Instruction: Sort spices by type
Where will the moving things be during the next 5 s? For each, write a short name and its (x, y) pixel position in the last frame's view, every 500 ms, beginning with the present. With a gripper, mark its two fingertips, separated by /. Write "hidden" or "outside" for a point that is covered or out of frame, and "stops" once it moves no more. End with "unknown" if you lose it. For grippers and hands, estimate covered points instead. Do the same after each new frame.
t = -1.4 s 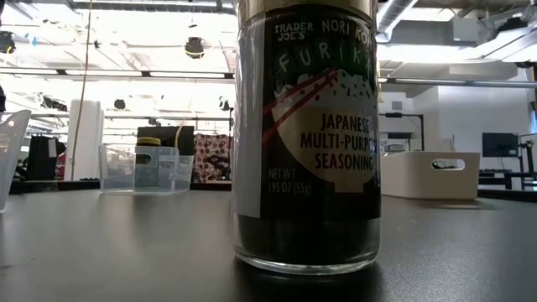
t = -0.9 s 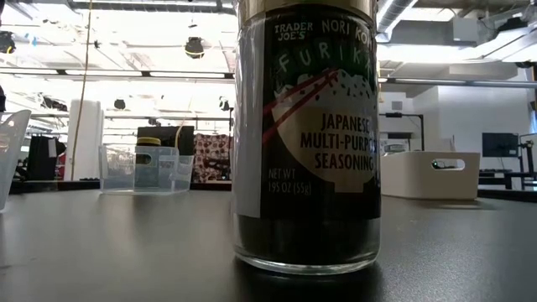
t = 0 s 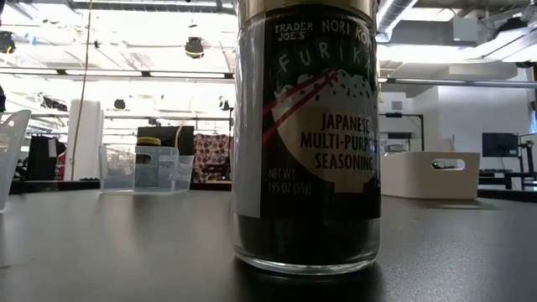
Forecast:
robot's left gripper: outside (326, 16)/outside (302, 12)/outside (325, 12)/outside (331, 6)/outside (329, 10)/outside (329, 11)/outside (331, 15)/outside (330, 17)/outside (332, 26)/outside (342, 36)/outside
robot's right gripper: outside outside outside/(353, 16) (348, 9)/(347, 31) (348, 8)/(346, 30) (348, 9)/(347, 30) (347, 12)/(346, 32) (345, 10)/(344, 31) (344, 5)/(343, 27) stops

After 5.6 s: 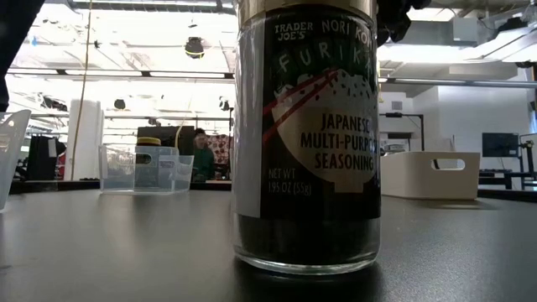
spice jar with yellow lid: hidden hidden hidden hidden hidden hidden hidden hidden (186, 104) (173, 128) (175, 136)
robot's left gripper: (336, 22)/outside (337, 20)/outside (335, 18)/outside (335, 19)/outside (334, 20)/outside (332, 23)/outside (275, 66)/(276, 52) (210, 62)/(213, 52) (176, 105)/(179, 98) (171, 115)/(174, 109) (169, 123)/(173, 118)
robot's right gripper: (346, 4)/(344, 26) (348, 8)/(346, 30) (348, 8)/(346, 30) (348, 8)/(345, 31) (349, 11)/(346, 36) (399, 37)/(389, 64) (407, 55)/(404, 82) (384, 47)/(390, 77) (372, 49)/(382, 78) (368, 52)/(380, 79) (366, 48)/(378, 77)

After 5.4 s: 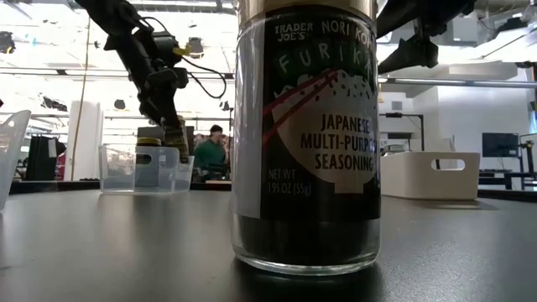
spice jar with yellow lid: (176, 143) (174, 149) (172, 155) (173, 155) (175, 159) (174, 158) (175, 159) (174, 164) stops
robot's left gripper: (170, 129)/(174, 125) (168, 131)/(172, 126) (169, 142)/(174, 138) (172, 139)/(174, 135) (174, 142)/(176, 137) (173, 142)/(174, 137) (175, 144)/(176, 140) (173, 149)/(174, 145) stops

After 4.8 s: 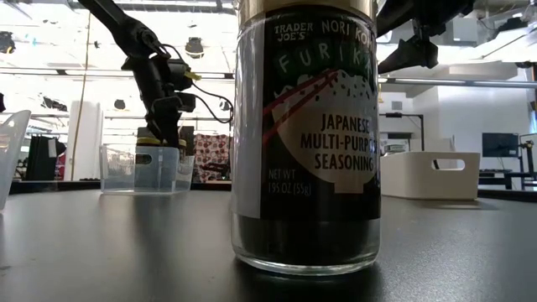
robot's left gripper: (171, 150)/(174, 146) (173, 144)/(177, 141) (169, 145)/(173, 141) (168, 145)/(174, 141) (165, 144)/(171, 142) (176, 113)/(182, 108) (199, 98)/(207, 87) (248, 45)/(253, 25) (240, 4)/outside outside outside
robot's right gripper: (362, 43)/(374, 74) (361, 43)/(374, 74) (362, 43)/(374, 74) (361, 43)/(374, 74) (361, 43)/(374, 74) (361, 43)/(375, 74) (362, 42)/(375, 74) (382, 55)/(396, 86) (370, 45)/(371, 66) (372, 3)/(372, 42) outside/(525, 54)

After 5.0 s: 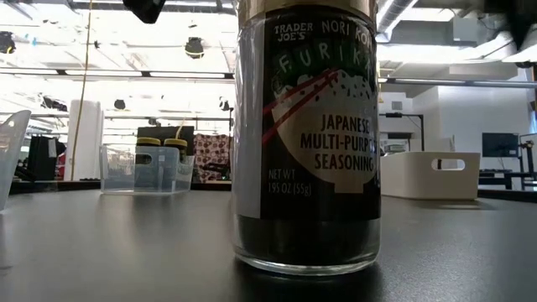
robot's left gripper: outside outside outside outside outside outside outside (191, 1)/outside (191, 0)/outside (193, 2)/outside (199, 8)/outside
robot's right gripper: outside/(525, 54) outside outside outside outside outside outside outside outside outside outside

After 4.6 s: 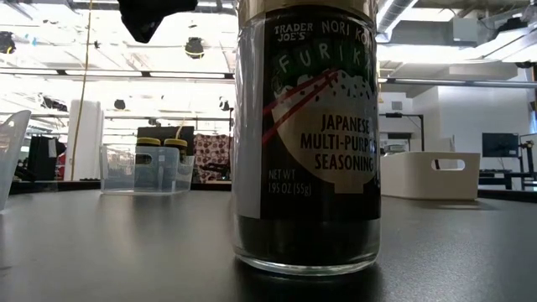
glass spice jar with green label: hidden hidden (496, 57) (437, 60) (412, 85) (424, 119) (423, 149) (424, 160) hidden hidden hidden
robot's left gripper: (193, 2)/outside (201, 9)/outside (201, 6)/outside (189, 25)/outside (193, 38)/(187, 3) (194, 42)/(192, 15) (195, 52)/(198, 31) (195, 51)/(198, 31) stops
robot's right gripper: outside outside outside (417, 56)/(417, 62) (420, 76)/(419, 78) (430, 117)/(428, 116) (427, 144)/(424, 142) (428, 157)/(423, 154) (431, 163)/(424, 160) (426, 166)/(420, 163) (423, 166)/(417, 163)

